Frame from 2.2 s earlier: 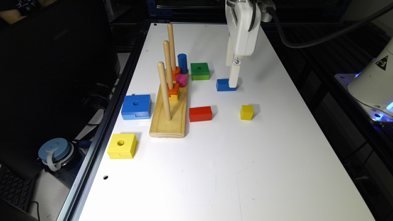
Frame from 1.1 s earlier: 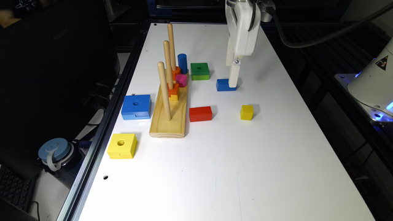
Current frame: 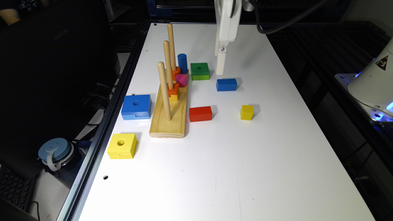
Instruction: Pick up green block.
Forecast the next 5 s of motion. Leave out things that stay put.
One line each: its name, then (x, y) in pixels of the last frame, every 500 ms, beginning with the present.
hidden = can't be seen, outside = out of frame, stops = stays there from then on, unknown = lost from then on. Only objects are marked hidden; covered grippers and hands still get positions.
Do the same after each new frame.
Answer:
gripper: (221, 61) (212, 56) (204, 52) (202, 51) (202, 52) (203, 54) (202, 50) (202, 53) (201, 58) (201, 60) (201, 63)

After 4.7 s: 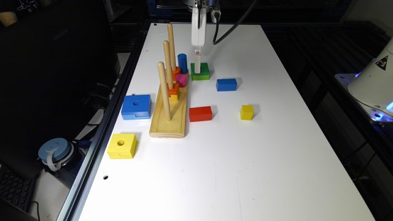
gripper: (201, 61) (201, 64) (201, 67) (201, 70) stops

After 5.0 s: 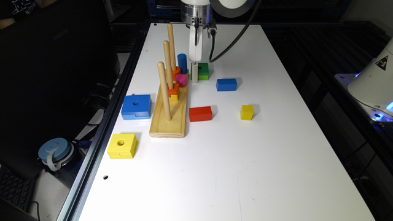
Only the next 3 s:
green square block with hole: (200, 72) (200, 72) (199, 68) (200, 60) (200, 47) (202, 35) (204, 21)
gripper: (199, 71) (199, 71) (198, 68) (198, 63) (199, 51) (200, 41) (202, 25)

